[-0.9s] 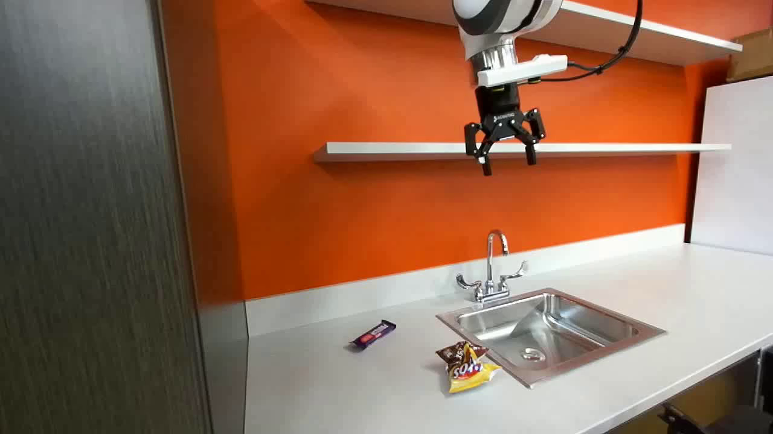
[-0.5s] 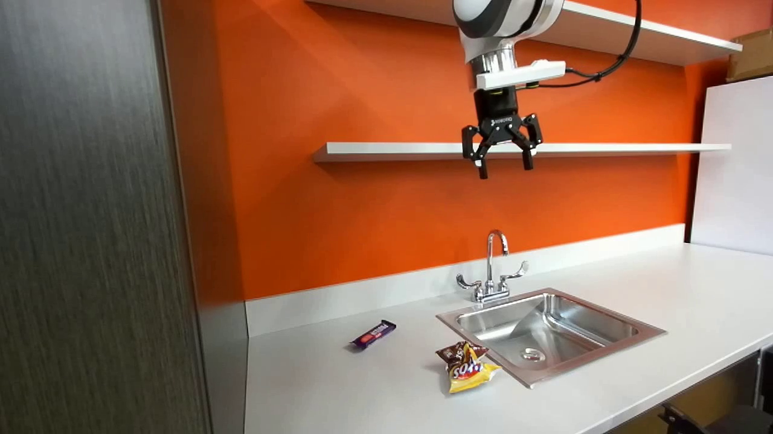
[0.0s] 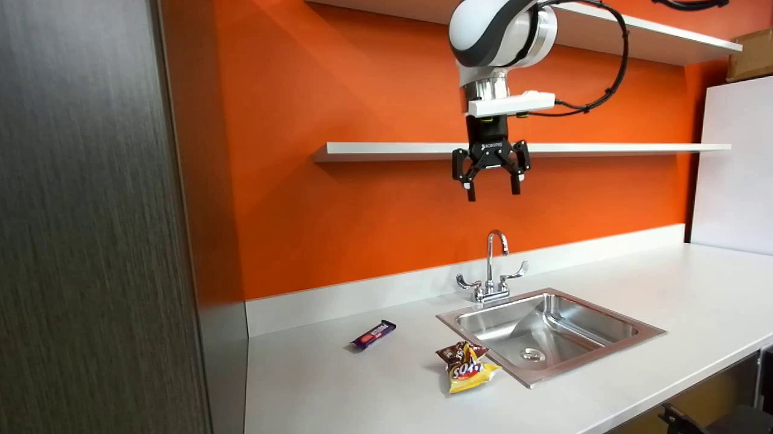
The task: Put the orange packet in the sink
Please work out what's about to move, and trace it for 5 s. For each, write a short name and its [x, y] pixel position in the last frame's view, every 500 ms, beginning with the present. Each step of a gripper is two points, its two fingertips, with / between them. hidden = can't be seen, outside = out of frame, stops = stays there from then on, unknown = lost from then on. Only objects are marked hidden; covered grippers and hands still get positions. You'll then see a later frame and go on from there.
gripper: [514, 195]/[475, 202] [504, 227]/[465, 235] [500, 259]/[459, 268] [494, 291]/[453, 299] [491, 315]/[452, 321] [490, 330]/[450, 336] [491, 342]/[452, 349] [493, 347]/[454, 354] [487, 357]/[462, 361] [474, 362]/[472, 363] [468, 347]/[468, 347]

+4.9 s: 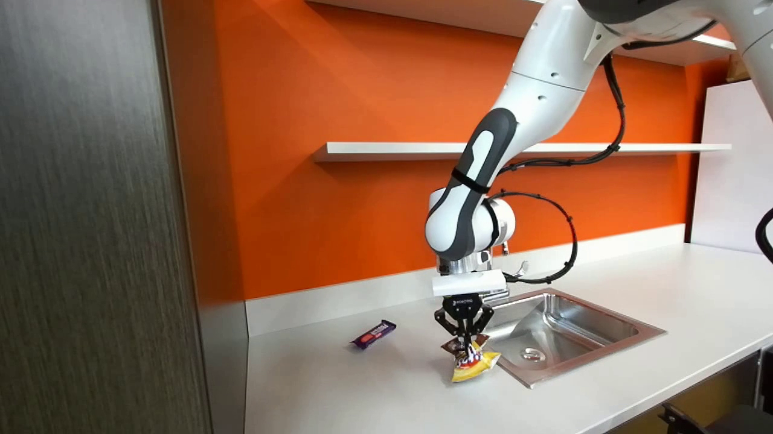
yellow and brown snack packet: [471, 358] [489, 337] [506, 316] [523, 303] [528, 326] [533, 349] [534, 357] [535, 365] stops
gripper: [469, 352]/[469, 352] [465, 316]/[465, 316] [493, 300]/[492, 300] [523, 298]/[522, 298] [532, 326]/[531, 326] [532, 346]/[531, 346] [531, 358]/[530, 358] [535, 369]/[534, 369] [538, 368]/[529, 367] [536, 339]/[507, 337] [531, 314]/[496, 317]

